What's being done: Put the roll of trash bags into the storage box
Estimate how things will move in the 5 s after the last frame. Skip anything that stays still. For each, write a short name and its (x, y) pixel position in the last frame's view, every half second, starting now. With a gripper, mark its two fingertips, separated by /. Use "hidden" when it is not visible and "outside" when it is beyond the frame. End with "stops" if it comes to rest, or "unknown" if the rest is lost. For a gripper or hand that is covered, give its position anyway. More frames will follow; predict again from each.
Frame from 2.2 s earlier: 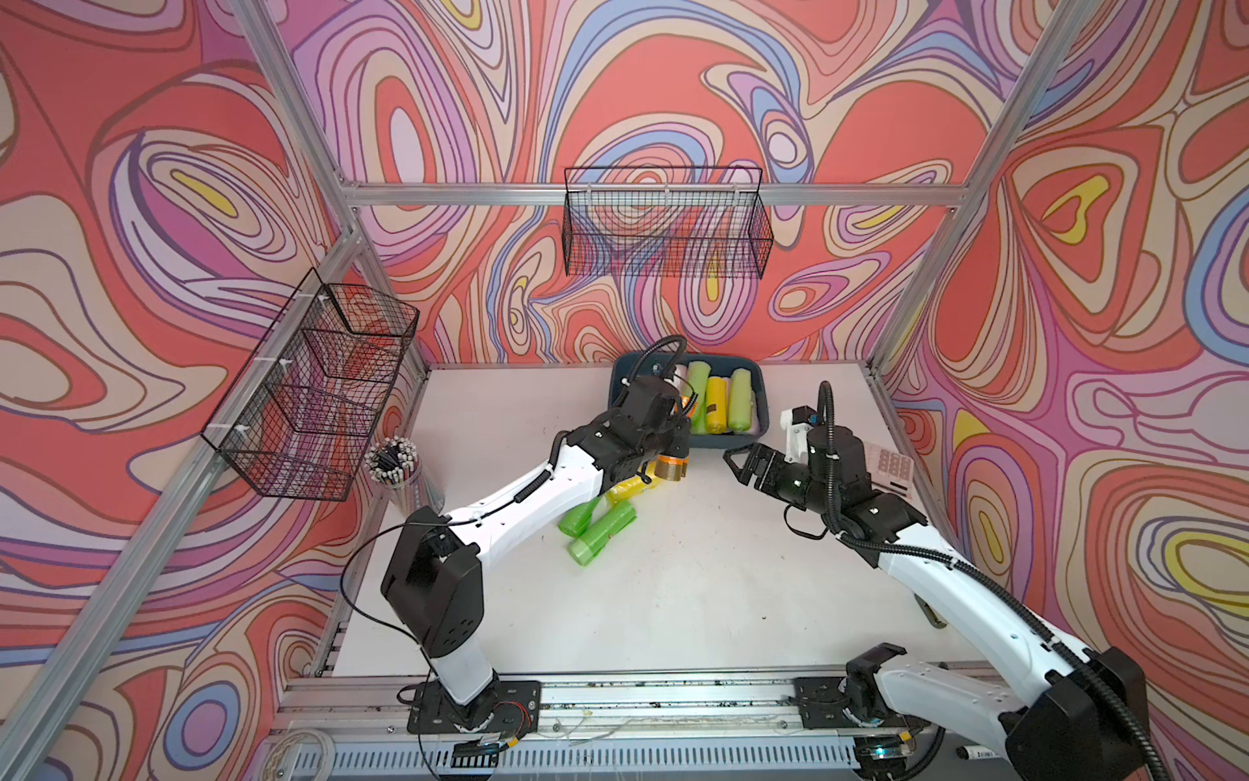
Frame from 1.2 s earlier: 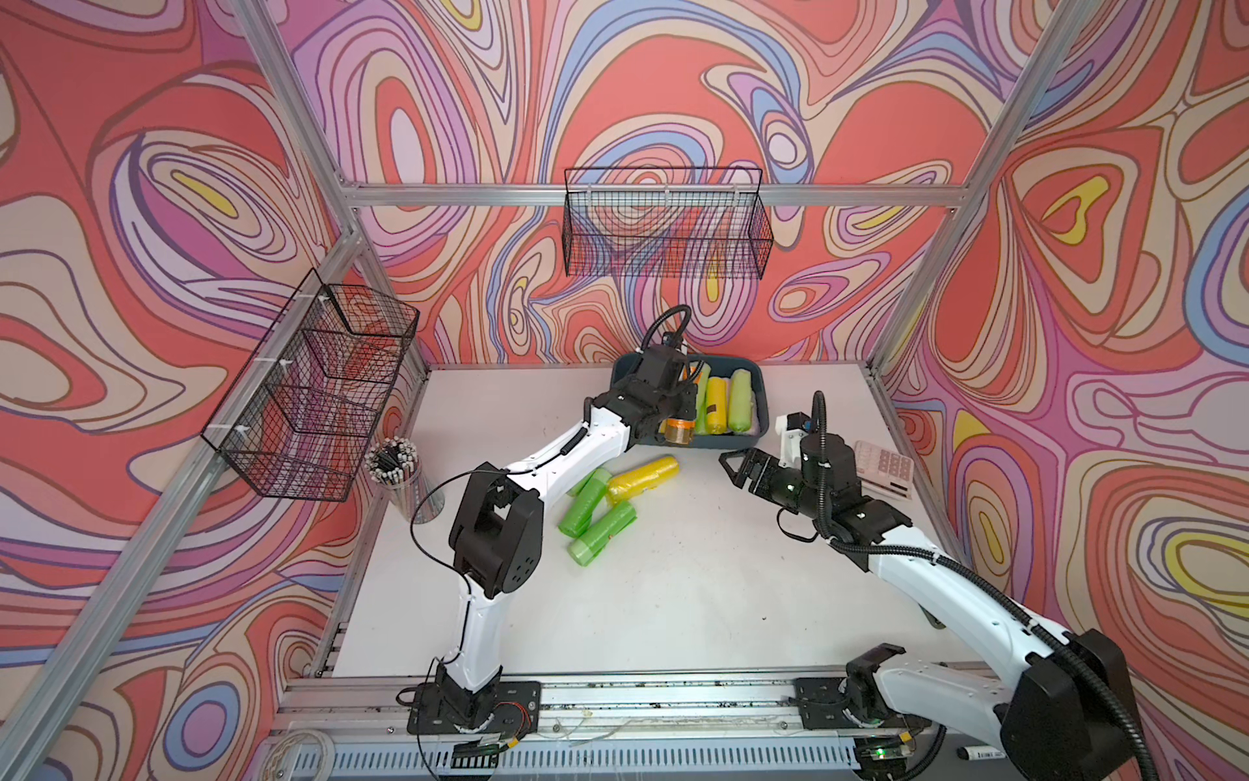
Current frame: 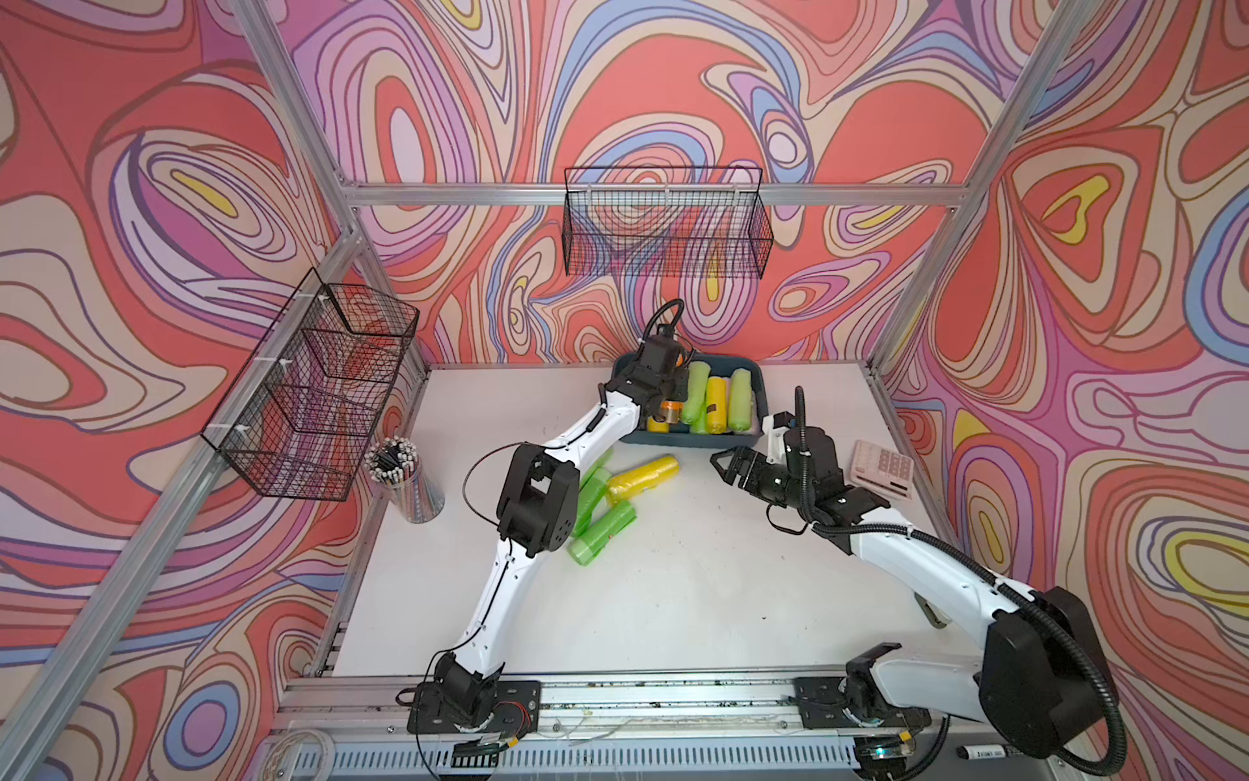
robot's left gripper: (671, 375)/(681, 376) (665, 380)/(675, 380) (660, 381)/(686, 382) (649, 398)/(689, 400) (642, 394)/(683, 396) (619, 420)/(663, 420) (590, 454)/(635, 454) (579, 467)/(624, 467) stops
robot's right gripper: (712, 458)/(740, 473) (710, 457)/(738, 472) (709, 459)/(737, 474) (709, 460)/(737, 476) (709, 463)/(738, 480) (692, 475)/(720, 493) (673, 484)/(697, 502) (653, 472)/(673, 489) (642, 466)/(663, 483) stops

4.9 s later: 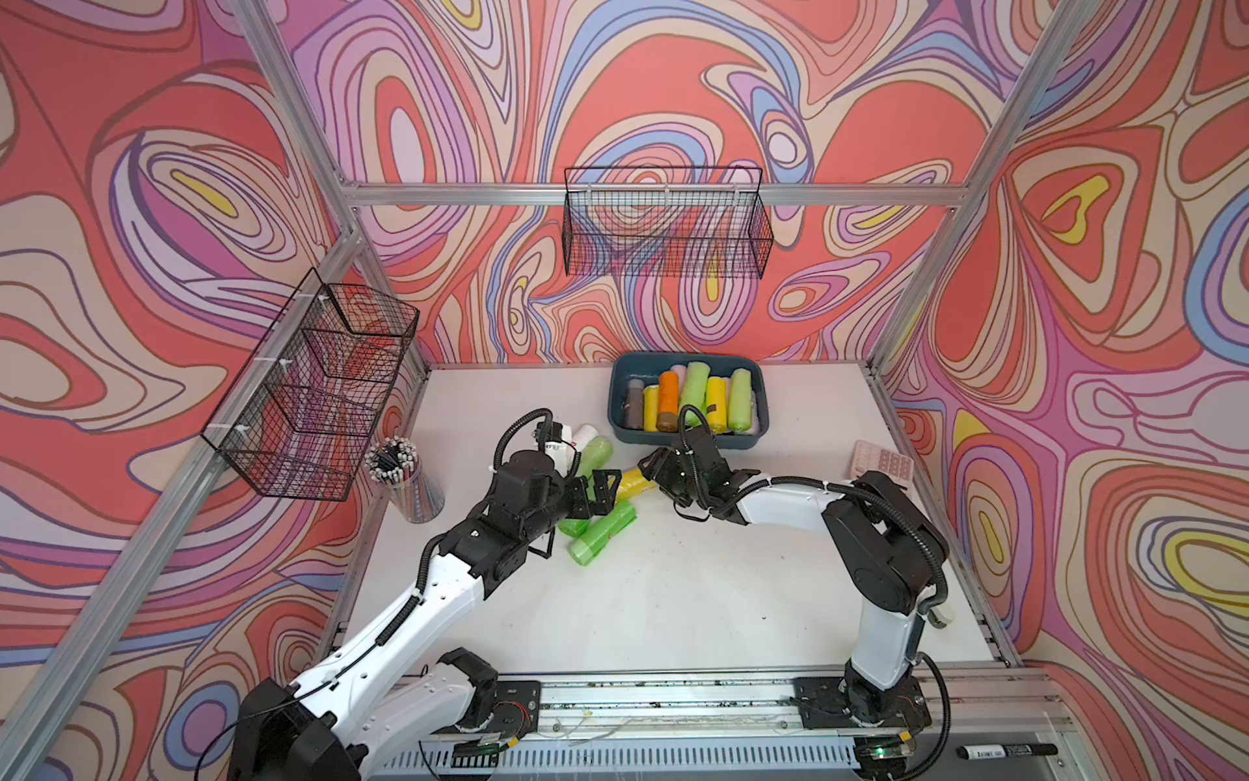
yellow trash bag roll: (642, 476) (642, 476) (642, 476) (642, 475) (643, 474) (647, 477) (655, 483) (668, 492) (676, 497) stops
robot's right gripper: (639, 463)/(660, 481) (635, 463)/(656, 481) (636, 463)/(657, 480) (638, 461)/(658, 478) (638, 460)/(658, 475) (641, 463)/(659, 476) (651, 468)/(669, 481) (666, 475)/(685, 488) (670, 480)/(693, 492) (675, 484)/(690, 491) (671, 491)/(685, 497)

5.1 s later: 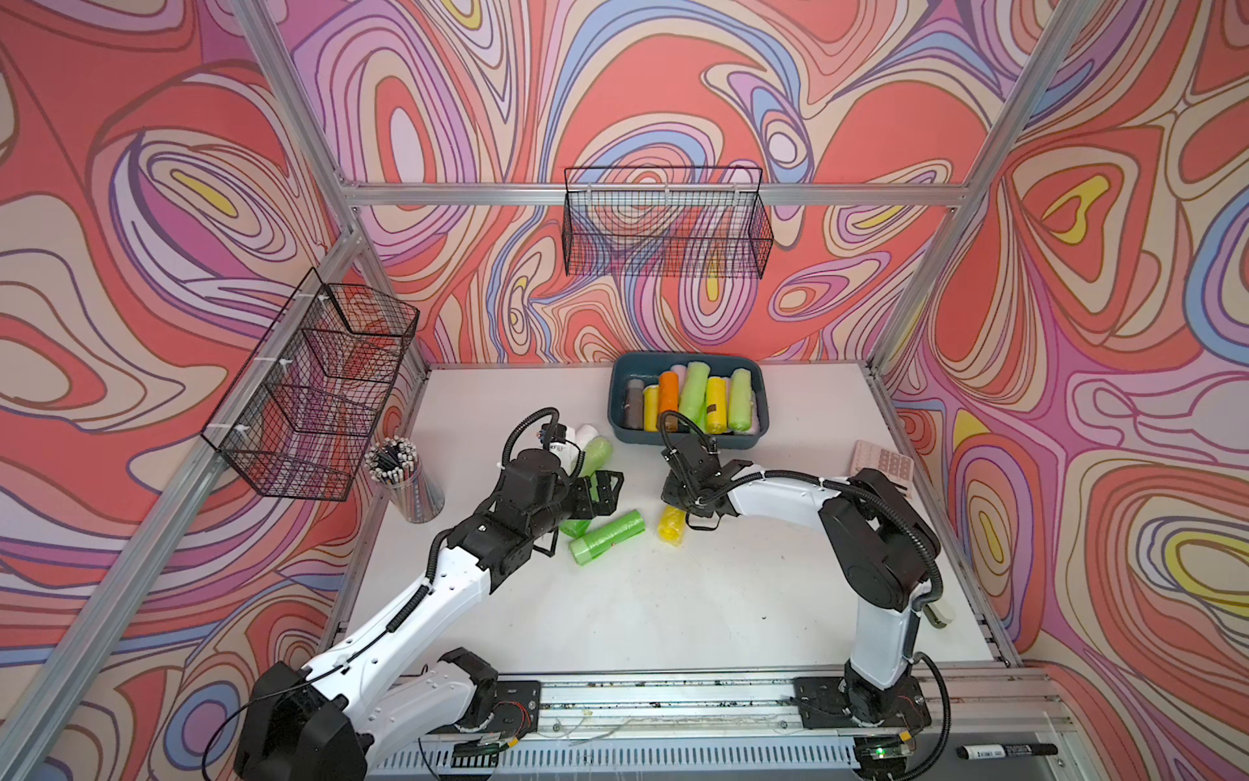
yellow trash bag roll: (675, 508) (675, 502) (675, 496) (671, 478) (663, 448) (655, 416) (654, 396) (648, 390) stops
robot's right gripper: (670, 492)/(684, 497) (668, 485)/(682, 491) (666, 479)/(680, 484) (661, 462)/(675, 466) (653, 430)/(668, 433) (644, 400)/(658, 402) (648, 387)/(661, 389) (641, 382)/(654, 385) (642, 375)/(654, 379) (631, 369)/(658, 378) (645, 360)/(674, 369)

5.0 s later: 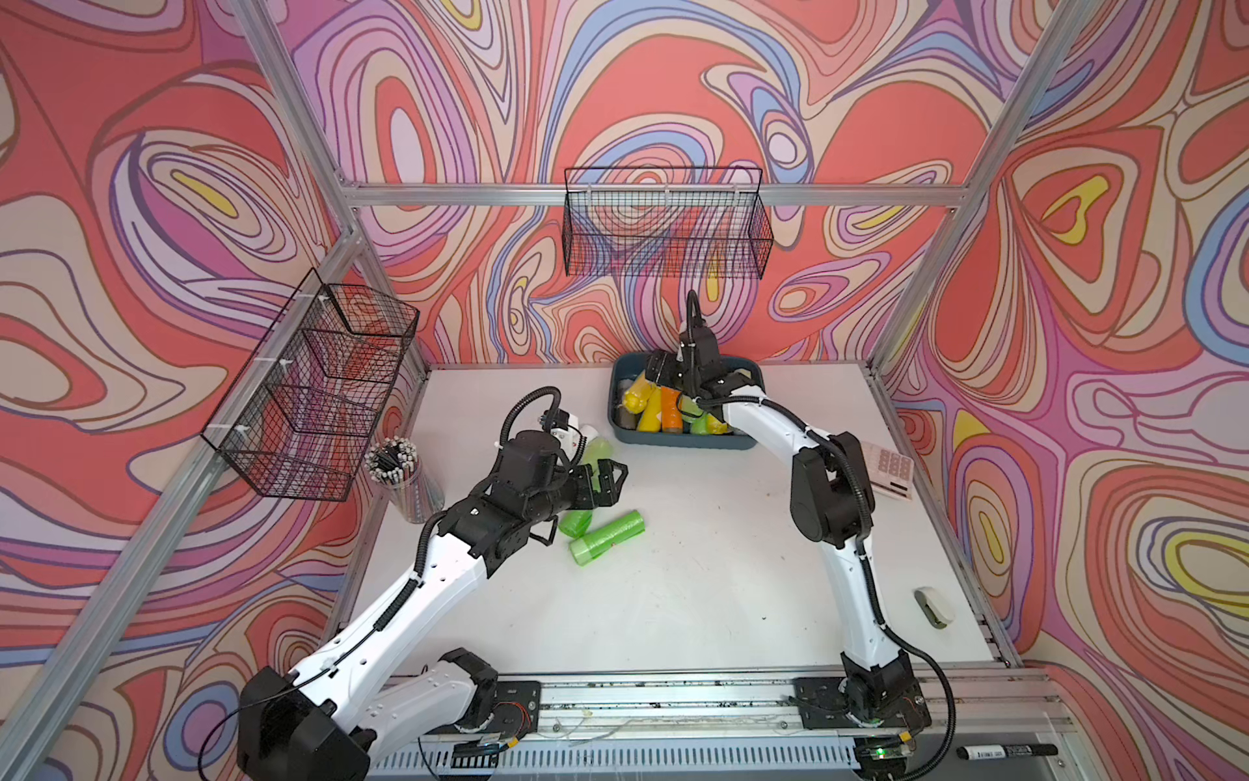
robot's left gripper: (579, 473)/(625, 470) (567, 485)/(614, 483) (572, 506)/(618, 505) (586, 531)/(633, 536) (593, 532)/(639, 541) (592, 531)/(638, 541) (594, 533)/(637, 542) (596, 536)/(632, 543) (605, 539)/(623, 542) (610, 531)/(625, 534) (618, 516)/(632, 517)
robot's right gripper: (645, 360)/(674, 369) (661, 368)/(691, 377) (684, 400)/(714, 409) (707, 442)/(732, 452) (714, 464)/(739, 474) (718, 471)/(743, 482) (718, 474)/(744, 484) (719, 474)/(746, 484) (716, 477)/(744, 487) (711, 475)/(737, 487) (704, 475)/(728, 488)

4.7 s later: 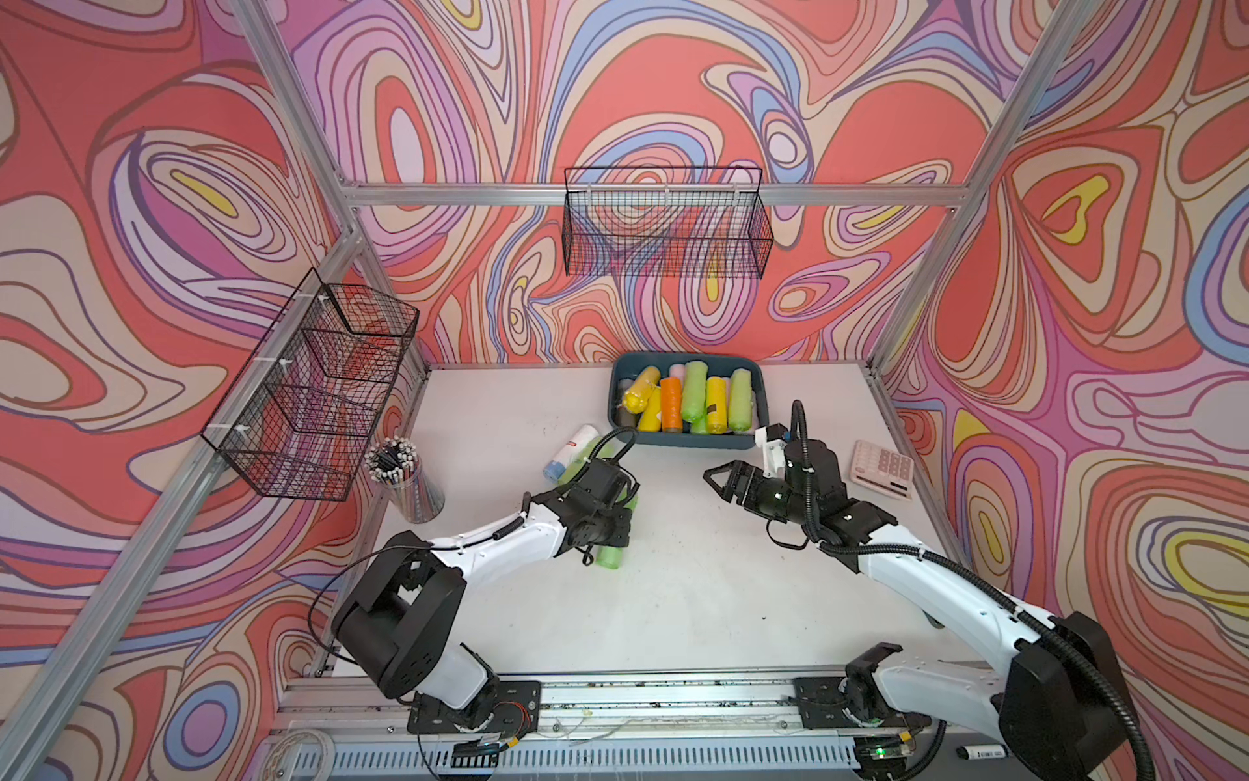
light green trash bag roll: (617, 531) (624, 510) (636, 476) (653, 455) (670, 433) (682, 414) (676, 407) (670, 398) (664, 391) stops
robot's left gripper: (612, 527)/(627, 528) (621, 507)/(635, 509) (632, 474)/(647, 475) (655, 440)/(669, 441) (676, 424)/(689, 425) (683, 413)/(697, 414) (671, 408)/(684, 408) (671, 398)/(684, 398) (661, 393)/(673, 391) (657, 383)/(668, 381) (649, 390)/(685, 384)

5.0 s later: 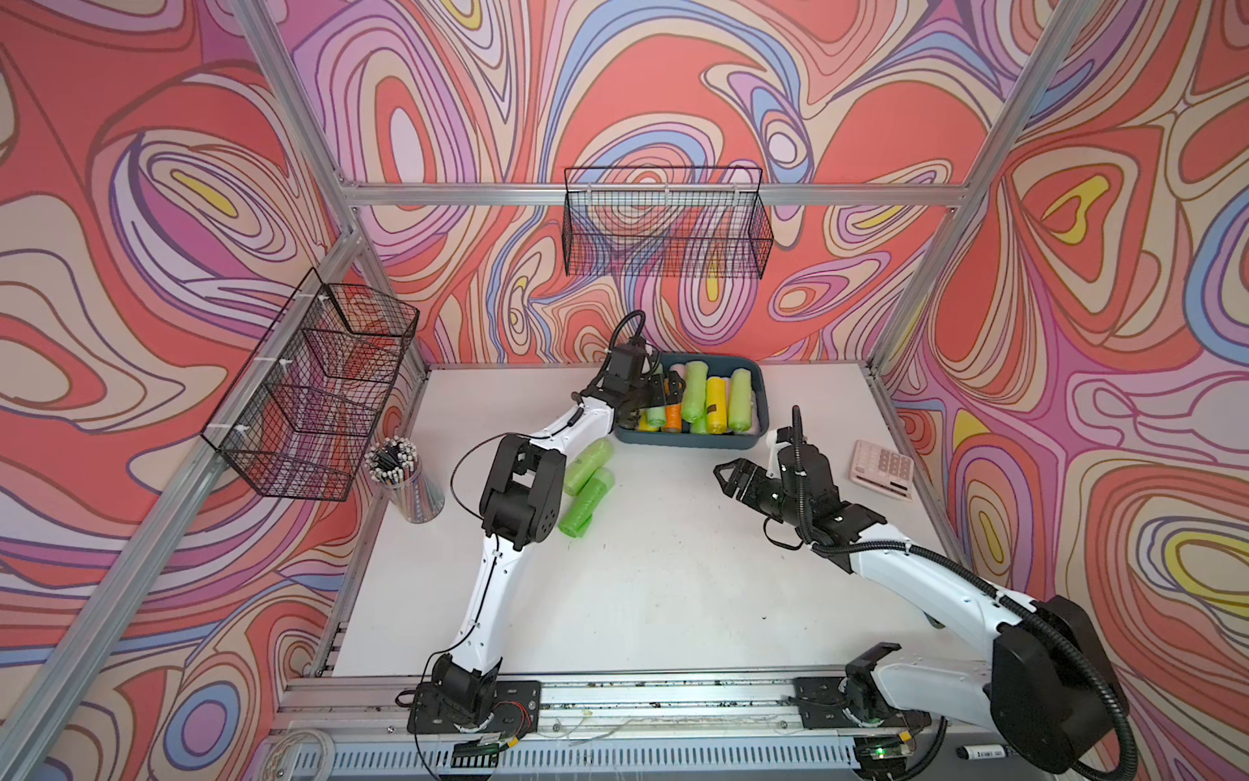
green trash bag roll: (586, 502) (586, 502) (586, 502) (586, 502) (586, 502) (586, 502) (586, 502) (587, 503) (593, 503) (604, 503) (623, 498)
robot's left gripper: (649, 390)/(685, 384) (640, 391)/(679, 386) (636, 405)/(678, 404) (601, 406)/(647, 409) (569, 450)/(618, 453) (569, 481)/(613, 484) (573, 501)/(606, 504) (572, 510)/(599, 512) (581, 506)/(600, 508) (596, 506)/(608, 506) (616, 505)/(628, 505)
robot's right gripper: (716, 469)/(743, 484) (719, 468)/(747, 482) (726, 467)/(755, 481) (718, 471)/(747, 486) (702, 469)/(729, 484) (687, 472)/(712, 487) stops

